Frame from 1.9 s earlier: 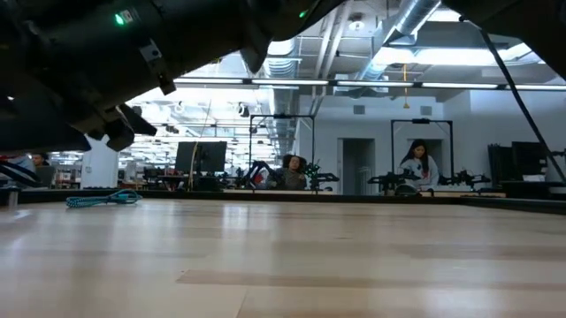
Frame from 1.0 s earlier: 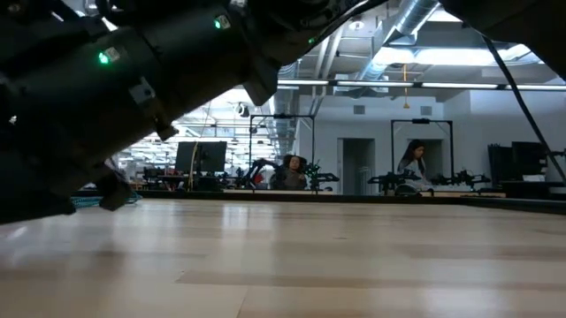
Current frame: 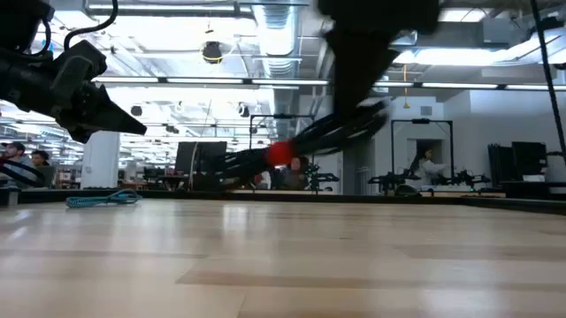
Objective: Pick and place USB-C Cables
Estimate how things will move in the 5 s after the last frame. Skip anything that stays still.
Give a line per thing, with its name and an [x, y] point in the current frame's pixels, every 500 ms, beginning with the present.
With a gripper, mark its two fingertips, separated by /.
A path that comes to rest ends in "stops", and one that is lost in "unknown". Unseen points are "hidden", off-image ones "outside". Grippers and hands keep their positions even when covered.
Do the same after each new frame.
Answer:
robot's left gripper: [145, 129]/[145, 129] [146, 126]/[146, 126] [146, 121]/[146, 121] [145, 125]/[145, 125] [144, 127]/[144, 127] [144, 126]/[144, 126] [144, 126]/[144, 126] [144, 132]/[144, 132] [142, 146]/[142, 146] [140, 152]/[140, 152] [133, 182]/[138, 181]
robot's right gripper: [339, 127]/[339, 127] [517, 62]/[516, 62] outside outside outside outside outside outside/[564, 70] [212, 42]/[223, 55] [201, 125]/[209, 131] [218, 84]/[226, 93]

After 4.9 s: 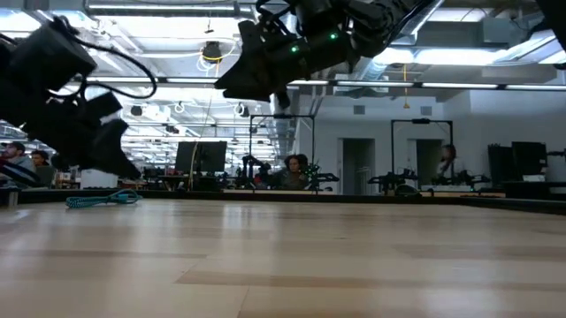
teal braided cable bundle: [104, 199] [101, 198] [103, 198] [127, 183] [163, 138] [183, 82] [176, 23] [165, 7] [165, 7] [167, 8] [186, 28]
robot's left gripper: [136, 176]/[139, 176] [123, 187]/[130, 188] [113, 203]/[113, 204] [151, 183]/[151, 183] [194, 127]/[194, 127] [204, 70]/[204, 70] [193, 1]/[193, 1] outside outside outside [190, 6]/[190, 5]
robot's right gripper: [214, 86]/[223, 95] [222, 70]/[230, 82] [229, 56]/[236, 68] [230, 53]/[236, 63] [223, 40]/[228, 49] [219, 30]/[223, 41] outside/[209, 0] outside outside outside outside

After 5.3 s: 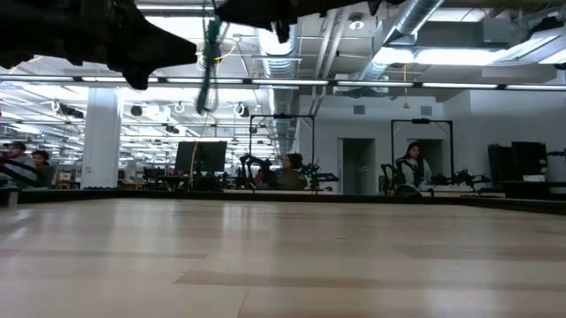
teal braided cable bundle: [210, 57] [297, 101] [427, 113] [541, 99] hidden hidden hidden hidden hidden hidden hidden
robot's left gripper: [196, 53]/[195, 46] [179, 128]/[178, 125] [194, 79]/[198, 75] [205, 77]/[209, 72] [210, 83]/[213, 75] [210, 86]/[212, 78] stops
robot's right gripper: [215, 11]/[215, 12] [282, 58]/[283, 58] [392, 79]/[393, 79] [498, 81]/[499, 81] outside outside outside outside outside outside outside

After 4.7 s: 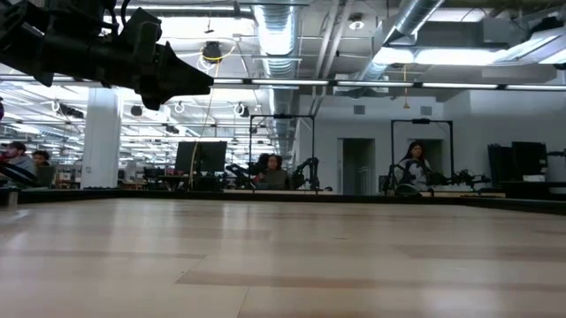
robot's left gripper: [209, 88]/[212, 80] [209, 88]/[212, 80] [210, 85]/[212, 78] [210, 83]/[213, 77] [210, 83]/[212, 82] [204, 100]/[204, 100] [175, 54]/[175, 54] [151, 44]/[151, 44] [149, 50]/[149, 50] [148, 54]/[148, 54] [148, 49]/[148, 49]
robot's right gripper: outside outside outside outside/[288, 0] [287, 27]/[286, 27] [351, 17]/[351, 18] outside [417, 9]/[417, 9] [427, 28]/[426, 28] [437, 35]/[437, 35] [460, 21]/[460, 21]

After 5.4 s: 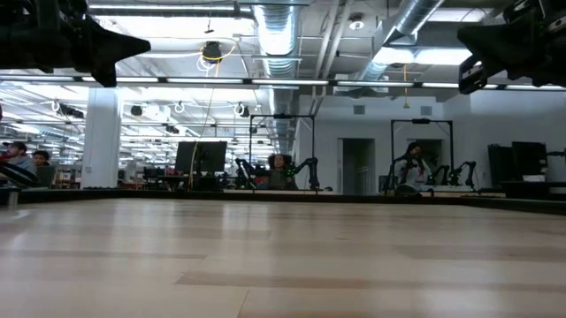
robot's left gripper: [147, 46]/[147, 46] [148, 50]/[148, 50] [149, 74]/[149, 74] [150, 80]/[150, 80] stops
robot's right gripper: [460, 30]/[460, 30] [459, 50]/[458, 50] [461, 61]/[458, 63] [452, 92]/[449, 93] stops

